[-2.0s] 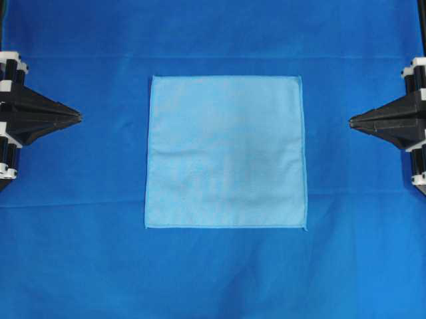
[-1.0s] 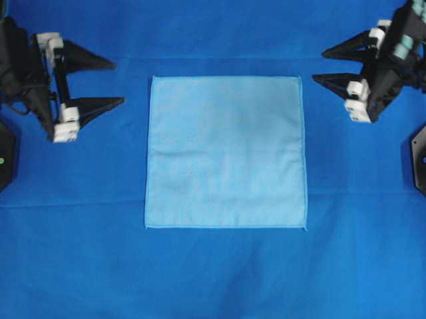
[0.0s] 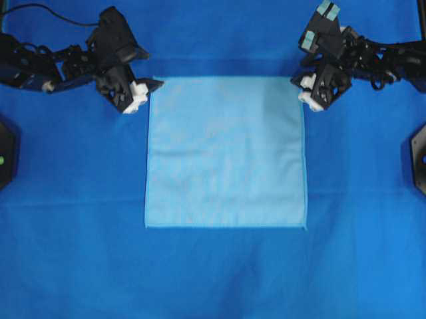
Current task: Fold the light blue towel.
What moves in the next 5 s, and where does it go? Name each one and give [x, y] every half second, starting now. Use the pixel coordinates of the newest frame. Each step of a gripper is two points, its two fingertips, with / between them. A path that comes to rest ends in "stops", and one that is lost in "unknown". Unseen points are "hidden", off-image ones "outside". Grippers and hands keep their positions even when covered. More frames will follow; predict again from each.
light blue towel: [226, 152] [226, 150] [226, 149] [227, 149] [227, 172] [226, 185] stops
robot's left gripper: [151, 51]/[167, 84] [158, 74]/[160, 78] [159, 70]/[161, 75] [160, 78]/[161, 83] [157, 142]/[157, 147] [153, 196]/[152, 201] [159, 213]/[158, 219] [159, 186]/[155, 222] [164, 136]/[165, 170] [163, 131]/[166, 162] [159, 146]/[159, 155]
robot's right gripper: [287, 85]/[304, 57] [293, 79]/[298, 69] [297, 78]/[302, 68] [298, 76]/[304, 66] [292, 143]/[295, 132] [293, 202]/[295, 189] [293, 216]/[295, 204] [291, 226]/[294, 188] [287, 164]/[299, 130] [291, 162]/[303, 129] [292, 154]/[299, 138]

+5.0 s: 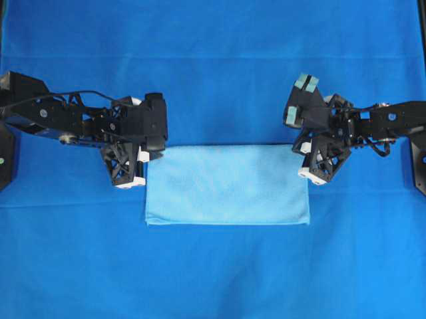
light blue towel: [228, 185] [226, 183] [227, 153] [233, 144] [244, 129] [263, 120] [287, 118] [287, 123] [251, 126] [242, 126] [236, 128]
robot's left gripper: [159, 146]/[159, 155] [158, 148]/[158, 153] [155, 136]/[155, 142] [153, 132]/[153, 139] [190, 186]/[189, 193] [236, 200]/[234, 207] [280, 199]/[278, 206] [298, 202]/[296, 208] [224, 195]/[224, 201] [225, 192]/[224, 201] [220, 170]/[213, 214]
robot's right gripper: [293, 154]/[299, 138] [294, 150]/[298, 140] [305, 132]/[309, 120] [309, 125]/[314, 112] [290, 59]/[298, 47] [239, 22]/[246, 9] [275, 24]/[282, 11] [280, 39]/[287, 27] [223, 41]/[229, 29] [219, 45]/[225, 31] [215, 51]/[229, 17]

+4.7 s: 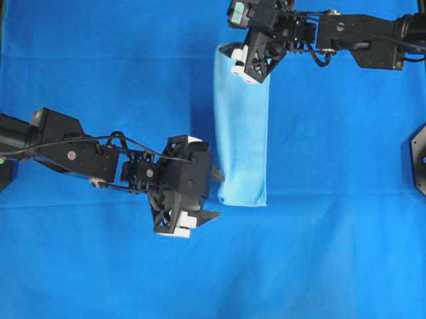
light blue towel: [242, 126] [232, 129] [228, 130] [228, 130] [228, 130] [228, 130] [228, 129] [229, 127] [231, 120] [232, 119] [232, 125]
robot's left gripper: [227, 179]/[222, 217] [204, 159]/[197, 205] [137, 90]/[138, 138] [120, 85]/[122, 132] [129, 73]/[135, 119] [184, 42]/[196, 80] [197, 35]/[211, 67] [199, 51]/[201, 56] [200, 49]/[202, 54] [200, 32]/[202, 38] [197, 89]/[198, 95]
robot's right gripper: [215, 54]/[231, 17] [223, 54]/[237, 18] [274, 91]/[285, 52] [293, 101]/[303, 64] [286, 83]/[300, 47] [263, 61]/[280, 31] [251, 71]/[265, 44] [257, 62]/[263, 52] [257, 60]/[263, 50] [260, 43]/[267, 32] [261, 90]/[267, 78]

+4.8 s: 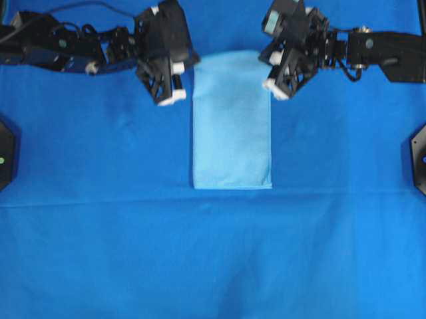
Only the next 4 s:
light blue towel: [232, 121] [232, 131] [232, 142] [232, 152] stops
robot's left gripper: [203, 57]/[204, 63] [197, 148]/[197, 153] [194, 181]/[193, 187] [196, 175]/[194, 196] [197, 165]/[192, 199] [154, 145]/[148, 185] [85, 126]/[79, 167] [67, 112]/[64, 151] [67, 112]/[64, 151]
robot's right gripper: [258, 62]/[264, 51] [265, 132]/[270, 120] [266, 163]/[270, 150] [257, 173]/[267, 144] [249, 181]/[261, 144] [282, 152]/[296, 109] [340, 146]/[349, 103] [356, 145]/[363, 105] [356, 145]/[363, 106]

